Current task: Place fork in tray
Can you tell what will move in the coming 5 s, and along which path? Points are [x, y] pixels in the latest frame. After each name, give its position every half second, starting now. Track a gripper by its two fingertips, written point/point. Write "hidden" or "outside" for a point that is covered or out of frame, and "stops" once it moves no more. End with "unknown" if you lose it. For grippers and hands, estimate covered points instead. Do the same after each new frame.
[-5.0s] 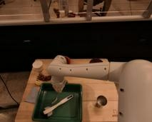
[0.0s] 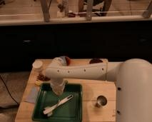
metal fork: [58, 101] [58, 101] [58, 101] [58, 102] [58, 102] [62, 105] [65, 106] stops
robot's right gripper: [60, 96]/[58, 96] [61, 96]/[57, 96] [61, 96]/[57, 96] [62, 97]/[57, 97] [65, 96]/[50, 97] [64, 96]/[47, 98] [63, 96]/[45, 98] stops

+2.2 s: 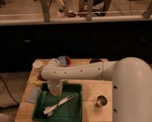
metal fork: [57, 103] [65, 106] stops

